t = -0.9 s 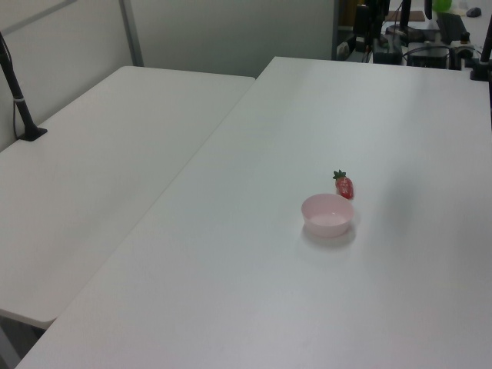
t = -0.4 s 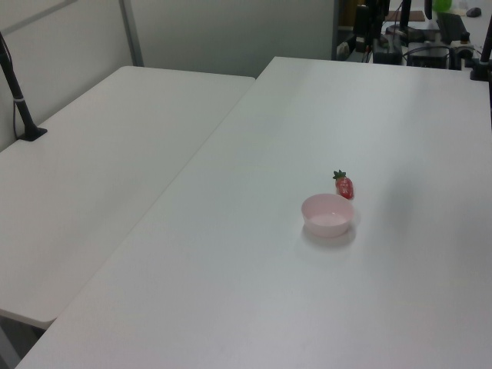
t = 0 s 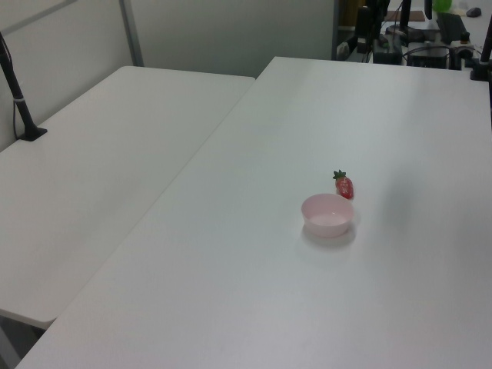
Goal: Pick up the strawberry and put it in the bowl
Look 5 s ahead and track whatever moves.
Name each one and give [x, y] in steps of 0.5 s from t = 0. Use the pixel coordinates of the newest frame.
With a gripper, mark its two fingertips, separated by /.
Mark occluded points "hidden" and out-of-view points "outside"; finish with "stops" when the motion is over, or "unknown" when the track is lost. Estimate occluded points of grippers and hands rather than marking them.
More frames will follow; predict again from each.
red strawberry: [344, 186] [344, 186] [344, 186] [344, 186] [344, 186] [344, 186] [337, 178] [332, 200] [331, 217] [332, 220] [325, 217]
gripper: [374, 39]/[361, 53] [385, 59]/[373, 74] [383, 113]/[369, 134] [365, 144]/[344, 161] [359, 176]/[332, 188] [353, 189]/[337, 197] [343, 185]/[331, 190] [339, 177]/[328, 183] [345, 182]/[319, 195] [349, 134]/[322, 147] [378, 66]/[349, 77]

